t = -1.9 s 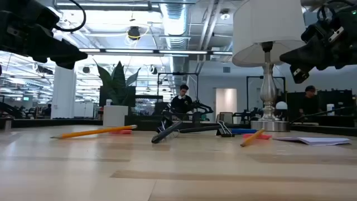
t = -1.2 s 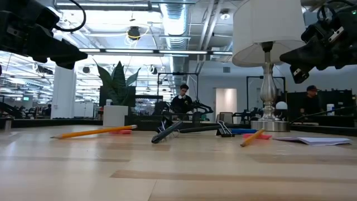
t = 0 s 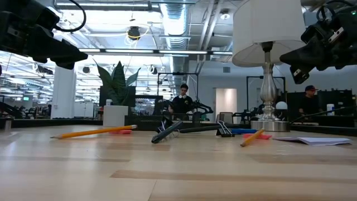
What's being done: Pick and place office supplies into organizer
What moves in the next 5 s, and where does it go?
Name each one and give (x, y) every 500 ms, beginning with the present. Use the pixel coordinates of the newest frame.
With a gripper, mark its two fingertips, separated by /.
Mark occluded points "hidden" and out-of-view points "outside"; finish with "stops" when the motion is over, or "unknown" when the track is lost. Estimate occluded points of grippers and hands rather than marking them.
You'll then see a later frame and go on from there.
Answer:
robot's left gripper: (86, 58)/(78, 55) (86, 58)/(78, 55) (86, 55)/(78, 58) (86, 55)/(78, 57) (89, 43)/(81, 42) (89, 43)/(81, 42) (89, 43)/(81, 43) (89, 43)/(81, 43) (89, 43)/(81, 42) (86, 42)/(77, 38) (86, 42)/(78, 38)
robot's right gripper: (280, 58)/(280, 58) (279, 57)/(279, 57) (278, 54)/(278, 54) (270, 42)/(270, 42) (264, 77)/(264, 77) (266, 82)/(266, 82) (260, 47)/(260, 47) (251, 68)/(251, 68) (250, 90)/(250, 90) (246, 94)/(246, 96) (248, 100)/(247, 103)

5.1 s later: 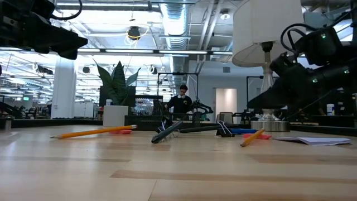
black pen: (203, 129) (203, 129) (203, 129) (203, 129) (203, 129) (203, 129) (203, 129) (203, 129) (203, 129) (206, 128) (210, 126)
robot's right gripper: (249, 104)/(247, 107) (238, 110)/(237, 111) (235, 116)/(233, 116) (234, 117)/(232, 117) (233, 117)/(231, 117) (232, 120)/(230, 120) (229, 124)/(228, 123) (230, 126)/(229, 125) (231, 128)/(230, 127) stops

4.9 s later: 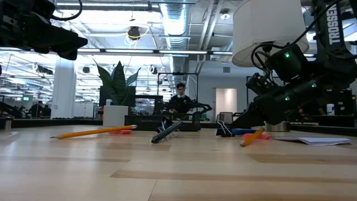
robot's right gripper: (230, 128)/(230, 128) (231, 129)/(231, 129) (231, 128)/(231, 128) (225, 116)/(225, 115) (223, 123)/(221, 118) (224, 125)/(221, 121) (223, 123)/(220, 120) (221, 121)/(218, 118) (221, 120)/(218, 118) (217, 125)/(214, 123) (216, 132)/(214, 129)

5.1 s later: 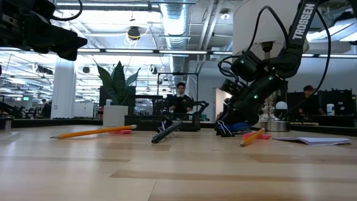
black pen: (216, 126) (245, 128) (252, 130) (253, 129) (255, 128) (245, 114) (216, 78) (187, 50) (167, 52) (158, 58) (148, 65)
blue pen: (234, 128) (245, 131) (255, 131) stops
robot's left gripper: (86, 43)/(77, 38) (86, 43)/(77, 38) (86, 43)/(77, 38) (86, 43)/(77, 38) (86, 43)/(77, 38) (86, 43)/(77, 38) (86, 43)/(77, 38) (83, 56)/(74, 52) stops
robot's right gripper: (217, 133)/(216, 130) (220, 132)/(218, 129) (231, 128)/(229, 126) (230, 134)/(228, 132) (231, 135)/(231, 134) (224, 117)/(224, 116) (191, 73)/(191, 73) (171, 23)/(171, 24) (151, 29)/(152, 29) (138, 40)/(138, 40) (139, 44)/(139, 44)

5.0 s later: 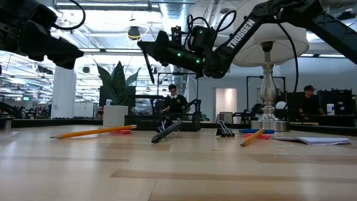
black pen: (148, 65) (147, 68) (144, 79) (140, 97) (139, 106) stops
robot's right gripper: (139, 44)/(139, 44) (138, 48)/(139, 49) (133, 56)/(133, 56) (135, 58)/(136, 59) (134, 58)/(136, 60) (130, 52)/(131, 54) (158, 48)/(157, 50) (198, 76)/(194, 79) (189, 90)/(186, 90) (190, 90)/(185, 89) (197, 106)/(185, 103)

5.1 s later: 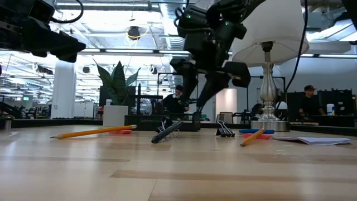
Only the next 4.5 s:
robot's right gripper: (197, 106)/(183, 102) (190, 103)/(178, 99) (189, 104)/(177, 99) (195, 120)/(183, 115) (189, 117)/(177, 111) (188, 117)/(176, 111) (188, 117)/(176, 111) (188, 133)/(176, 125) (187, 132)/(175, 125) (185, 131)/(172, 123)

